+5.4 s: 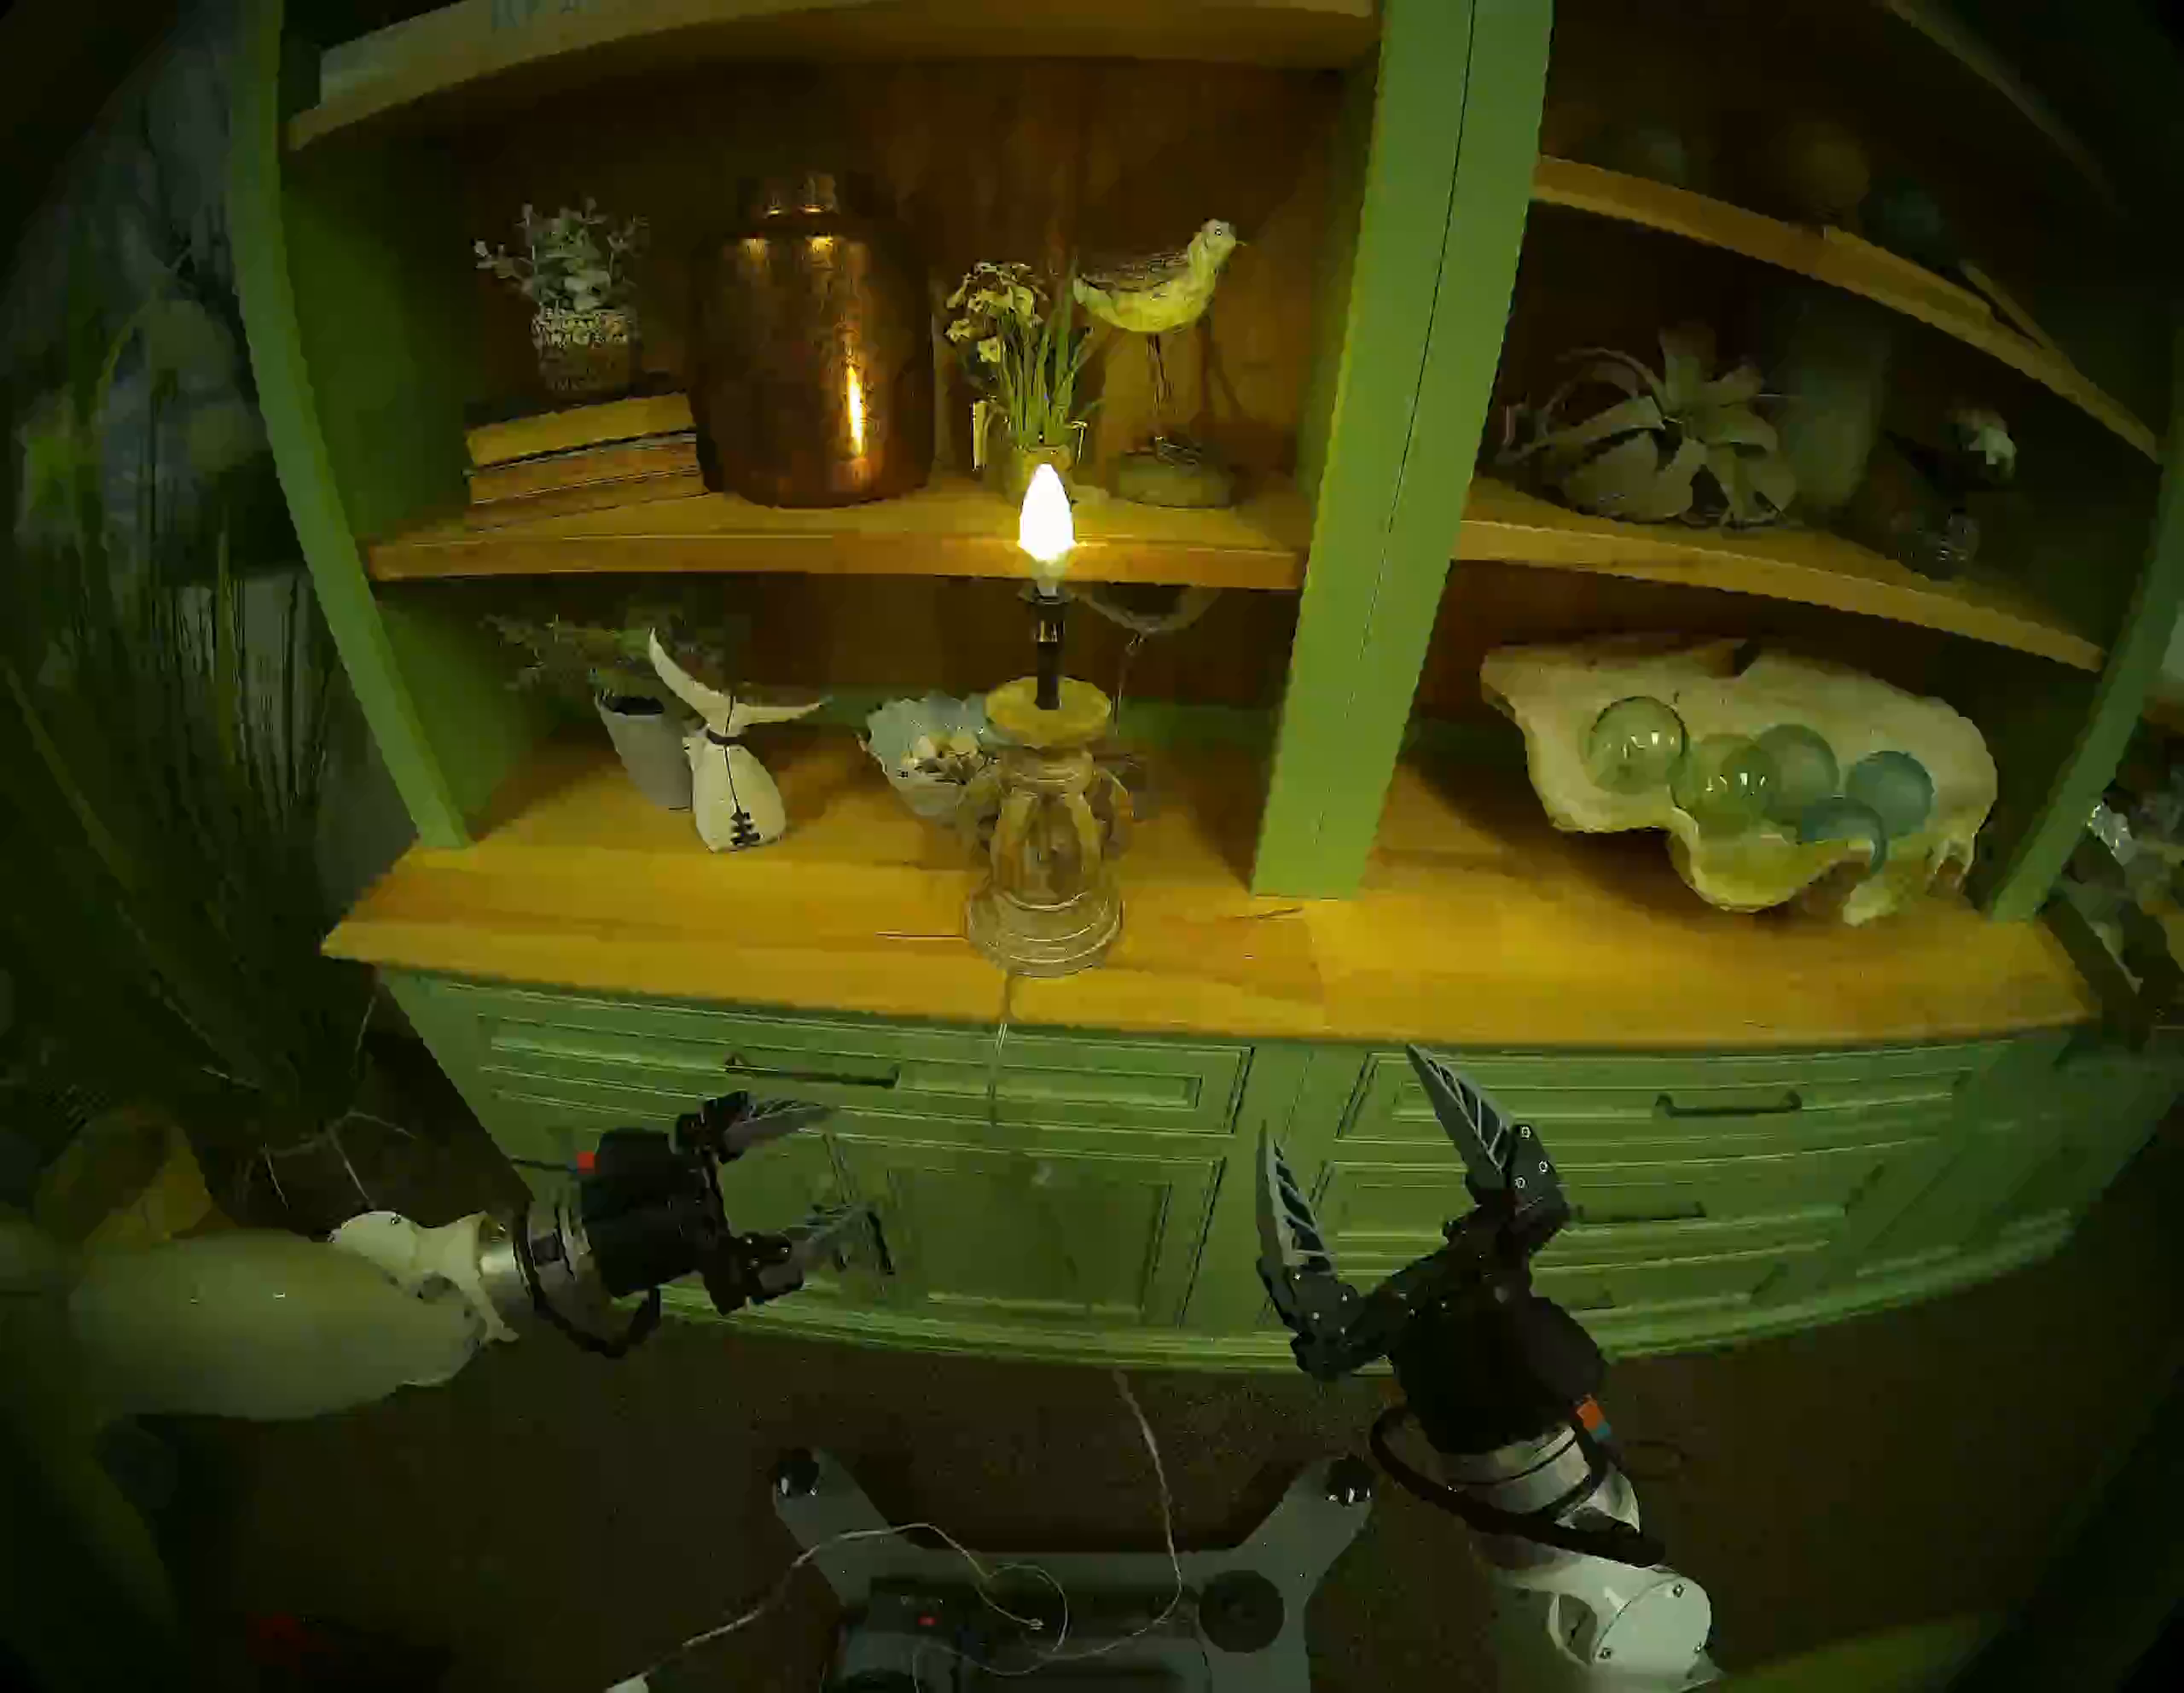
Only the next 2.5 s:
robot's left gripper: (784, 1124)/(811, 1212) (788, 1059)/(821, 1147) (772, 1054)/(810, 1143) (716, 1068)/(767, 1137) (718, 1073)/(773, 1139) (745, 1099)/(793, 1180)
robot's right gripper: (1441, 1128)/(1313, 1207) (1425, 1220)/(1301, 1291) (1480, 1251)/(1357, 1299) (1524, 1230)/(1400, 1266) (1531, 1231)/(1406, 1262) (1539, 1264)/(1417, 1291)

